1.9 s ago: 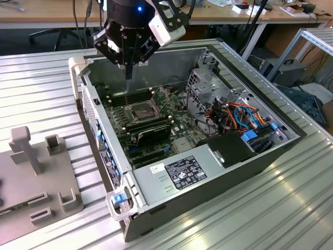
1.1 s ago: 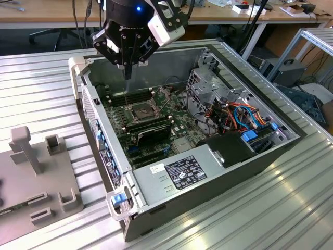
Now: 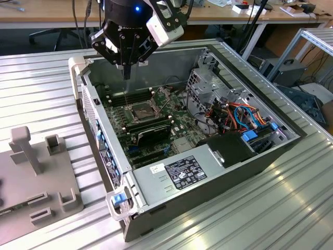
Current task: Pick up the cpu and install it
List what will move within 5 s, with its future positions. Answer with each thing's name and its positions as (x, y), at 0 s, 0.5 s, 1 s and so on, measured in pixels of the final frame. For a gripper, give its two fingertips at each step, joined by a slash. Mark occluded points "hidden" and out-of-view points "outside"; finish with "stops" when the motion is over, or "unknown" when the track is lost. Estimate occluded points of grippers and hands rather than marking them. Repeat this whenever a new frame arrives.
gripper: (125, 77)/(125, 77) (125, 77)/(124, 78) (122, 78)/(122, 78) (117, 79)/(117, 79) (114, 79)/(114, 79) (114, 79)/(114, 79) (113, 79)/(113, 79) (113, 79)/(113, 79) stops

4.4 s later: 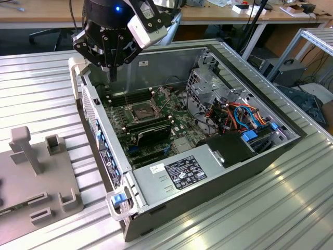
gripper: (112, 80)/(111, 80) (111, 80)/(111, 80) (111, 80)/(110, 80) (110, 80)/(110, 80) (108, 80)/(107, 80) (106, 80)/(106, 81) stops

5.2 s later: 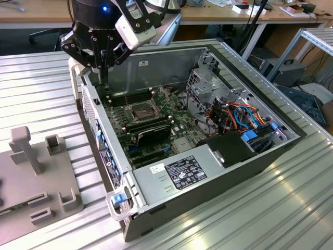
gripper: (103, 81)/(103, 81) (100, 82)/(100, 82) (98, 82)/(97, 82) (96, 82)/(95, 82) (95, 82)/(95, 82) (94, 83)/(94, 83) (90, 83)/(90, 83) (88, 84)/(88, 84) stops

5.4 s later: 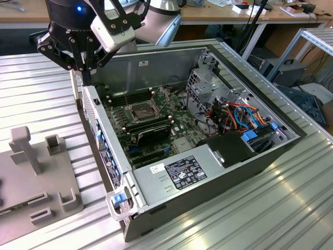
gripper: (87, 84)/(86, 84) (87, 84)/(86, 84) (85, 84)/(84, 84) (83, 84)/(82, 84) (81, 85)/(80, 85) (79, 85)/(78, 85) (76, 85)/(76, 86) (74, 86)/(74, 86) (72, 86)/(72, 86) (69, 87)/(69, 87) (66, 87)/(66, 87)

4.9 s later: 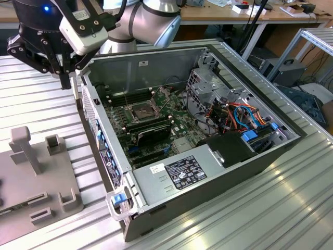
gripper: (67, 87)/(67, 87) (64, 87)/(64, 88) (63, 88)/(62, 88) (62, 88)/(62, 88) (59, 88)/(59, 88) (57, 89)/(57, 89) (54, 89)/(53, 89) (51, 90)/(51, 90) (46, 91)/(46, 91) (44, 91)/(43, 91) (41, 91)/(41, 91)

